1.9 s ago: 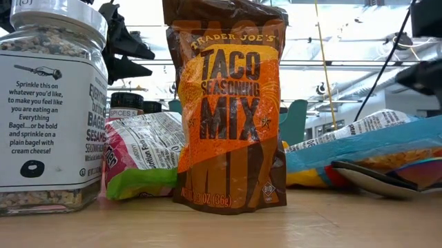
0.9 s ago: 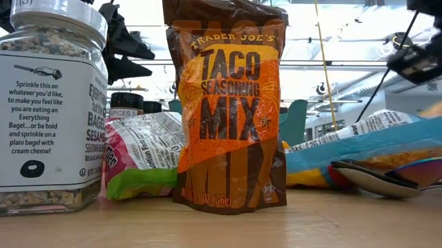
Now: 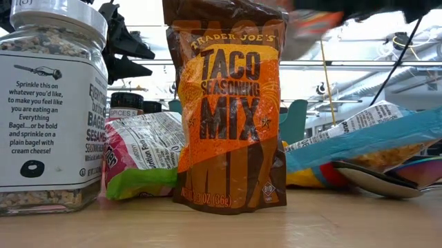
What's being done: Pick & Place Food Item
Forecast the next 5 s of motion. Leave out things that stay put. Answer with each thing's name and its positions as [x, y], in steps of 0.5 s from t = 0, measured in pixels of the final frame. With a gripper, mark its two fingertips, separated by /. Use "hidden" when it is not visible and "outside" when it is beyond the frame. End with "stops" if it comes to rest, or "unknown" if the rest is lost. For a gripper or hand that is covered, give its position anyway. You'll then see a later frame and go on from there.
blue and yellow snack bag: [363, 146] [363, 146] [363, 146] [363, 146] [363, 146] [363, 146] [363, 147] [362, 147] [350, 132] [301, 50] [279, 61]
robot's right gripper: [275, 11]/[275, 11] [249, 86]/[250, 86] [241, 83]/[246, 87] [249, 110]/[250, 108] [265, 67]/[261, 70] [370, 77]/[331, 83] [384, 110]/[349, 107] [386, 133]/[357, 128] [362, 107]/[357, 106] [316, 7]/[315, 7] [270, 39]/[270, 39]

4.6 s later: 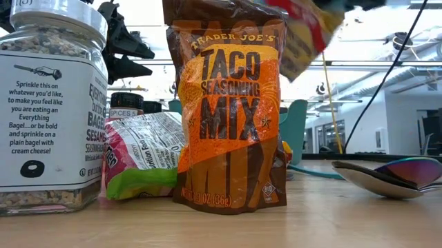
blue and yellow snack bag: [290, 31] [276, 69] [262, 107] [256, 124] stops
iridescent spoon with teal handle: [410, 172] [410, 172] [410, 172] [410, 172] [410, 172] [410, 172] [410, 172] [410, 172] [402, 171] [349, 169] [342, 141]
silver spoon with white handle: [387, 183] [387, 183] [387, 183] [387, 183] [387, 183] [387, 183] [387, 183] [387, 183] [386, 183] [366, 180] [356, 180]
robot's right gripper: outside [276, 57]/[276, 57] [284, 79]/[285, 79] [282, 91]/[285, 93] [278, 86]/[280, 92] [294, 31]/[284, 46] outside [361, 121]/[333, 120] [380, 177]/[350, 170] [369, 175]/[365, 174] [365, 136]/[364, 136]

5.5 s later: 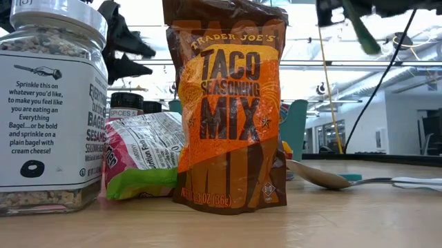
iridescent spoon with teal handle: [355, 19] [325, 32] [295, 45] [271, 55] [268, 54] hidden [138, 78] hidden hidden hidden hidden
robot's left gripper: [168, 76]/[170, 60] [191, 40]/[188, 18] [226, 45]/[228, 24] [248, 34]/[258, 19] [250, 39]/[250, 38] [216, 30]/[216, 30] [164, 75]/[164, 75] [158, 103]/[158, 103] [158, 111]/[159, 110] [152, 114]/[162, 109] [149, 114]/[163, 107]
robot's right gripper: outside [276, 30]/[277, 30] [272, 50]/[272, 49] [271, 50]/[271, 50] [269, 50]/[269, 50] [273, 38]/[280, 36] stops

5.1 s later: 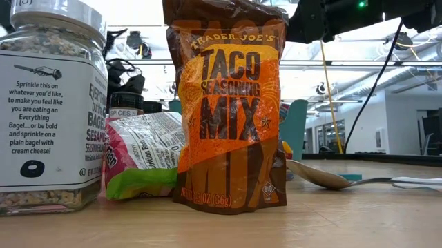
teal plastic utensil: [309, 172] [309, 172] [309, 172] [309, 172] [309, 172] [316, 172] [351, 172] [350, 116] [300, 30] [282, 62] [279, 60]
red and yellow snack bag: [257, 157] [257, 157] [257, 157] [257, 157] [257, 157] [258, 157] [266, 158] stops
robot's left gripper: [149, 116]/[164, 110] [155, 102]/[169, 99] [156, 95]/[168, 90] [152, 44]/[144, 26] [153, 48]/[148, 32] [153, 49]/[148, 32] [154, 50]/[148, 33] [158, 51]/[154, 35] [170, 44]/[168, 23] [199, 42]/[199, 19] [236, 39]/[242, 20]
robot's right gripper: [273, 36]/[281, 34] [274, 37]/[282, 35] [291, 9]/[296, 14] [305, 66]/[302, 75] [302, 160]/[304, 158] [317, 179]/[317, 176] [344, 185]/[343, 184] [348, 115]/[348, 115] [292, 23]/[292, 24] [281, 56]/[282, 55] [278, 53]/[279, 52]

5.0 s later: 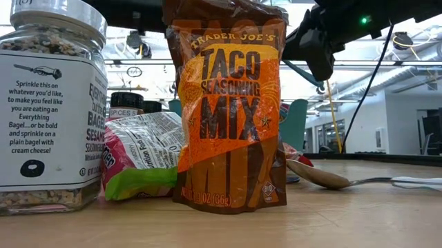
teal plastic utensil: [279, 60] [274, 58] [260, 59] [206, 69] [152, 79] hidden hidden hidden hidden hidden hidden
robot's left gripper: [236, 39]/[242, 20] [253, 42]/[263, 26] [255, 42]/[255, 41] [229, 40]/[230, 39] [168, 74]/[168, 74] [150, 100]/[151, 100] [161, 118]/[163, 117] [156, 116]/[164, 112] [143, 88]/[149, 79] [146, 64]/[149, 52] [150, 64]/[151, 51]
robot's right gripper: [278, 53]/[279, 52] [278, 53]/[279, 52] [278, 53]/[279, 52] [295, 21]/[302, 17] outside outside outside outside outside outside/[292, 0] [280, 79]/[271, 86]

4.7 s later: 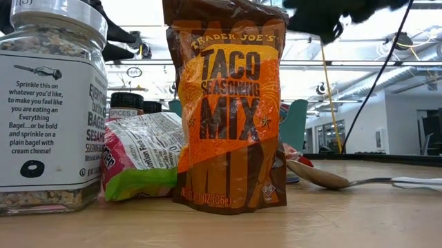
red and yellow snack bag: [269, 158] [269, 159] [268, 161] [268, 161] [268, 161] [274, 158] [285, 151] [291, 154] [290, 144] [285, 105] hidden
robot's right gripper: [287, 13]/[282, 30] [277, 109]/[269, 109] [281, 147]/[274, 142] [285, 148]/[279, 146] [286, 147]/[280, 145] [287, 147]/[281, 145] [290, 129]/[286, 129] [292, 133]/[291, 133] [290, 122]/[290, 122] [284, 80]/[284, 80] [258, 55]/[258, 55]

